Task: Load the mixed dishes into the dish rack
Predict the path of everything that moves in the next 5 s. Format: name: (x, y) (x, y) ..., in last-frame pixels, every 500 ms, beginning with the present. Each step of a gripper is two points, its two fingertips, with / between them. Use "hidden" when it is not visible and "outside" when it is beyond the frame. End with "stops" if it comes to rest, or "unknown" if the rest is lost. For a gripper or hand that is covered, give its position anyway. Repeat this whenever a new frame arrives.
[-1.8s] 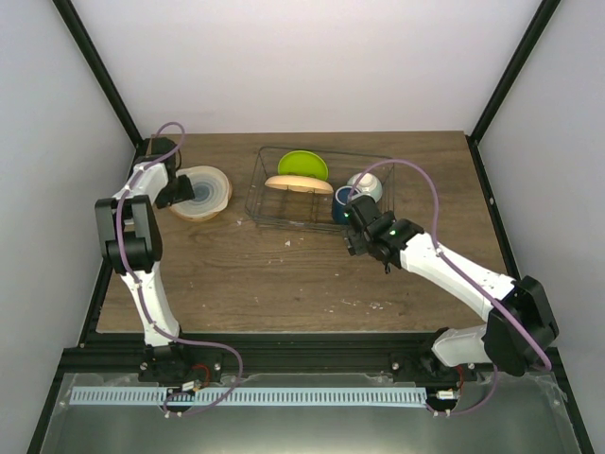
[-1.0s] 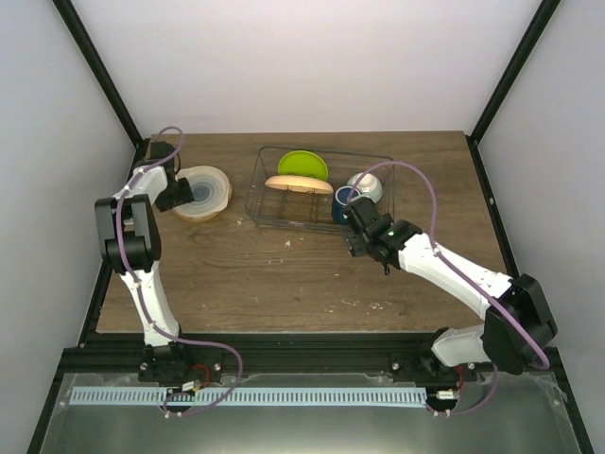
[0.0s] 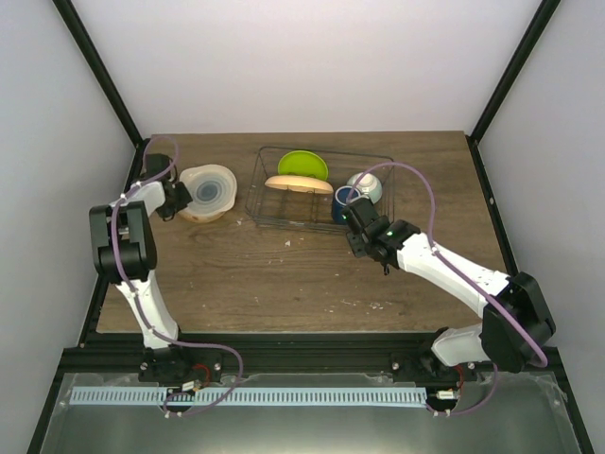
cream plate with blue rings: (208, 191) (204, 194) (200, 196) (200, 210) (218, 223) (241, 248) (248, 256) stops
peach plate with bird pattern: (201, 198) (204, 203) (207, 208) stops
robot's left gripper: (181, 205)/(181, 205) (182, 221)/(182, 221) (176, 215)/(176, 215) (168, 223)/(168, 223) (184, 233)/(184, 233) (206, 251)/(206, 251) (215, 259)/(215, 259) stops
robot's right gripper: (357, 236)/(378, 227) (357, 239)/(378, 230) (358, 242)/(379, 234) (356, 246)/(376, 237) (333, 246)/(356, 237) (303, 250)/(326, 238) (290, 258)/(307, 250) (281, 260)/(298, 255) (270, 254)/(282, 250) (267, 258)/(275, 256) (269, 252)/(273, 251)

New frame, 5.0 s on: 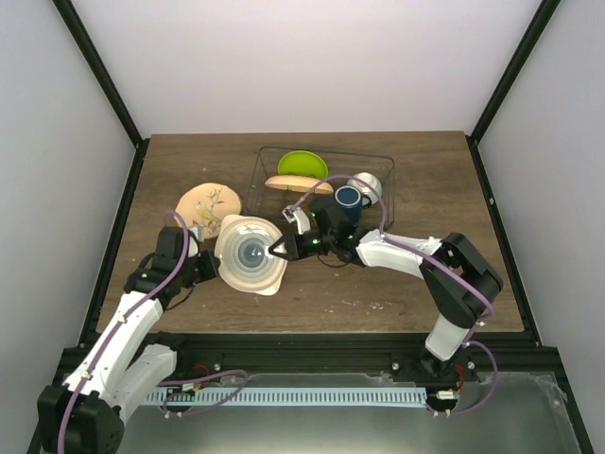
cream plate with blue rings: (251, 254) (261, 260) (272, 236) (292, 210) (296, 206) (301, 196) (303, 199) (301, 203) (296, 204) (295, 205) (294, 197)
robot's left gripper: (219, 261)/(219, 261) (218, 258)/(232, 254) (210, 257)/(237, 247) (214, 253)/(241, 244) (217, 251)/(243, 242) (218, 252)/(244, 243) stops
robot's right gripper: (269, 252)/(273, 251) (276, 255)/(281, 253) (286, 228)/(291, 224) (305, 202)/(310, 195) (309, 209)/(311, 201) (314, 195)/(316, 188) (314, 200)/(316, 193) (310, 203)/(311, 196) (303, 203)/(305, 197) (305, 205)/(306, 198) (304, 199)/(310, 183)

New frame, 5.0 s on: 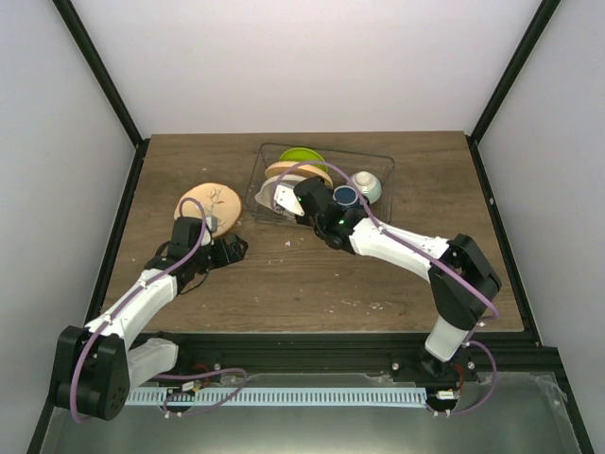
peach plate with bird pattern: (209, 211) (209, 211) (209, 211) (209, 211) (209, 211) (211, 209) (218, 202) (192, 197) (188, 182) (235, 196) (267, 224)
robot's left gripper: (222, 254)/(247, 245) (217, 248)/(244, 239) (165, 202)/(194, 187) (154, 225)/(183, 212) (165, 223)/(182, 208) (181, 214)/(189, 204) (193, 211)/(193, 211) (161, 218)/(161, 218) (145, 186)/(145, 186) (205, 202)/(205, 202) (232, 228)/(232, 228)
robot's right gripper: (305, 199)/(310, 182) (305, 195)/(312, 177) (308, 219)/(321, 204) (321, 247)/(336, 235) (325, 251)/(340, 240) (326, 255)/(342, 243) (326, 255)/(342, 244) (326, 257)/(341, 245) (305, 263)/(330, 247) (298, 249)/(324, 235) (288, 250)/(310, 237)

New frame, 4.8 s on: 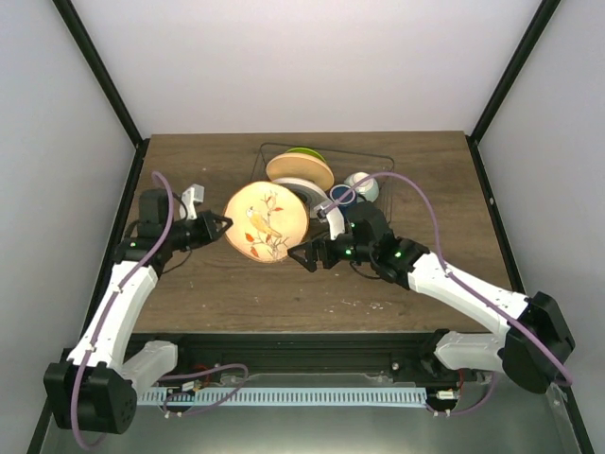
peach plate with bird pattern: (267, 222) (267, 226) (273, 237) (279, 246) (280, 249) (282, 249) (289, 230) (292, 213) (300, 209) stops
robot's left gripper: (231, 222)/(231, 222) (231, 227)/(231, 227) (237, 235)/(237, 235) (251, 243)/(251, 243) (250, 245)/(253, 244) (246, 250)/(257, 248) (228, 259)/(254, 252) (231, 259)/(256, 252) (232, 260)/(258, 253) stops
robot's right gripper: (289, 251)/(311, 237) (297, 249)/(319, 240) (291, 248)/(307, 239) (295, 245)/(302, 242) (300, 245)/(303, 244) (297, 244)/(300, 241) (311, 230)/(315, 226) (307, 208)/(310, 202) (311, 208)/(313, 202) (306, 209)/(307, 204) (300, 210)/(302, 204)

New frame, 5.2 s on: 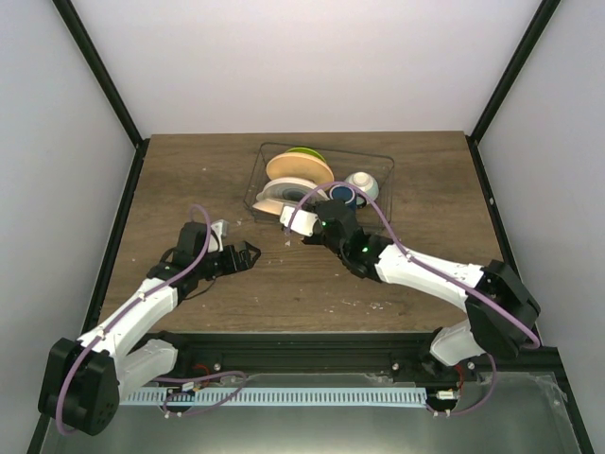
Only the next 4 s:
robot's left gripper: (236, 259)/(261, 252) (237, 260)/(261, 254) (237, 261)/(262, 254) (238, 260)/(262, 254) (239, 260)/(263, 254) (239, 260)/(263, 254) (239, 261)/(263, 254) (239, 260)/(263, 253) (236, 238)/(261, 231)
robot's right gripper: (301, 208)/(303, 202) (302, 208)/(303, 203) (302, 204)/(303, 198) (306, 198)/(307, 193) (302, 204)/(303, 198) (304, 208)/(305, 203) (299, 207)/(301, 201) (298, 212)/(303, 193) (313, 211)/(329, 185)

